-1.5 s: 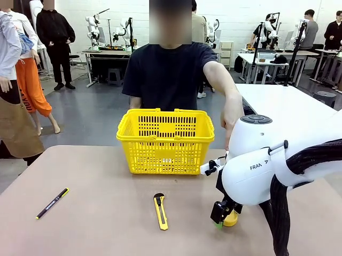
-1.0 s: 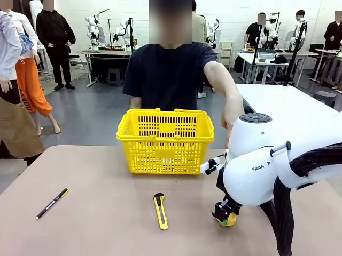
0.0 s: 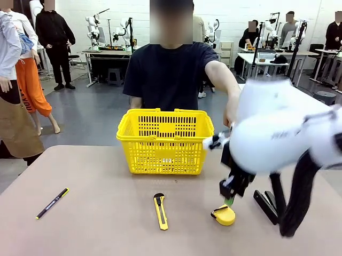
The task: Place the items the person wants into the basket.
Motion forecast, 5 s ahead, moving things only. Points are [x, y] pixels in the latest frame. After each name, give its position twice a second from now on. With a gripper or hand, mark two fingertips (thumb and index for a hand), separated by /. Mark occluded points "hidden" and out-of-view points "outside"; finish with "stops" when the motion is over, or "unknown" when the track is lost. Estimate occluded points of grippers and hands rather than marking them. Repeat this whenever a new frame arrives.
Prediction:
yellow tape measure: [224, 215] [224, 215] [224, 215] [224, 215] [224, 215] [224, 215] [223, 215] [222, 216] [221, 214] [243, 168] [237, 141]
hand on the right: [228, 127]/[229, 147] [228, 127]/[230, 147] [229, 127]/[231, 148] [230, 128]/[232, 149] [229, 128]/[232, 149] [229, 128]/[230, 149] [228, 128]/[230, 149] [228, 128]/[230, 149] [228, 128]/[230, 149] [230, 121]/[231, 137] outside
robot's right gripper: [238, 197]/[227, 205] [255, 153]/[243, 160] [255, 162]/[239, 171] [250, 180]/[231, 193] [242, 191]/[224, 205] [236, 206]/[220, 221] [234, 216]/[219, 232] [227, 224]/[224, 227] [228, 218]/[224, 222] [244, 188]/[232, 198] [275, 127]/[256, 129]

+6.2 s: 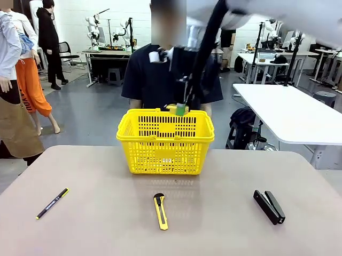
yellow tape measure: [177, 109] [174, 118] [174, 118] [175, 120] [176, 123] [177, 136] [176, 161] stops
robot's right gripper: [186, 112]/[180, 116] [180, 115]/[177, 122] [180, 117]/[178, 124] [180, 115]/[179, 123] [181, 121]/[179, 129] [183, 128]/[181, 136] [182, 126]/[179, 135] [181, 126]/[179, 135] [206, 100]/[200, 107] [251, 99]/[241, 106] [288, 133]/[277, 146]

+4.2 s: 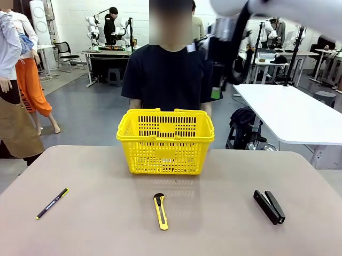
hand on the left: outside outside outside outside outside outside outside outside outside [150, 63]/[155, 59] [152, 89]/[156, 92]
robot's right gripper: [225, 91]/[218, 98] [271, 113]/[260, 123] [288, 132]/[277, 144] [286, 128]/[276, 140] [287, 129]/[276, 141] [287, 129]/[276, 141] [308, 114]/[307, 125] outside outside outside outside

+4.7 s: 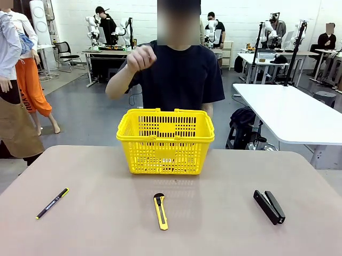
hand on the left: [150, 63]/[155, 59] [154, 107]/[157, 115] [157, 150]/[158, 171] [158, 149]/[159, 170] [160, 142]/[161, 162] [160, 132]/[161, 151] [161, 125]/[161, 145] [161, 121]/[163, 141] [163, 112]/[164, 132] [160, 105]/[162, 124] [162, 104]/[164, 122]
robot's left gripper: outside outside outside outside outside [61, 153]/[57, 135] [120, 185]/[97, 169] [130, 173]/[105, 163] [132, 172]/[107, 163] [132, 173]/[108, 163] [173, 204]/[146, 198]

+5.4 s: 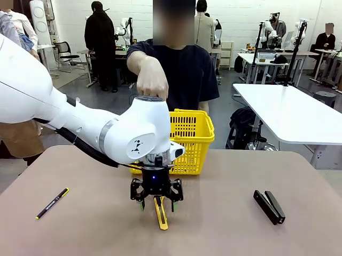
yellow utility knife: [161, 211] [161, 211] [161, 211] [161, 211] [162, 211] [163, 211] [162, 189] [161, 155] [161, 149] [162, 144] [162, 138]
hand on the left: [160, 100]/[162, 117] [120, 84]/[125, 78] outside outside outside outside outside outside outside outside outside
robot's left gripper: [173, 209]/[145, 208] [173, 215]/[145, 214] [173, 214]/[146, 213] [171, 216]/[151, 215] [170, 215]/[157, 214] [167, 213]/[160, 213] [169, 200]/[161, 198] [166, 140]/[157, 138] [166, 143]/[158, 141] [165, 141]/[157, 139] [159, 132]/[152, 130]

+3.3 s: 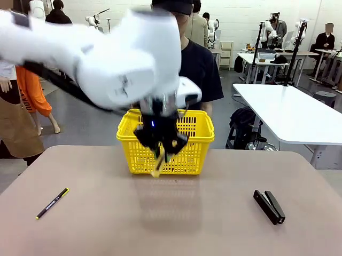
yellow utility knife: [161, 157] [161, 152] [162, 146] [162, 140] [162, 134] [162, 129] [162, 123] [162, 117] [162, 124] [161, 122] [160, 120]
robot's left gripper: [167, 157]/[159, 155] [166, 141]/[158, 139] [166, 141]/[157, 139] [159, 132]/[152, 130] [159, 132]/[152, 130] [156, 130]/[150, 127] [161, 131]/[154, 129] [161, 121]/[157, 116] [160, 126]/[161, 122] stops

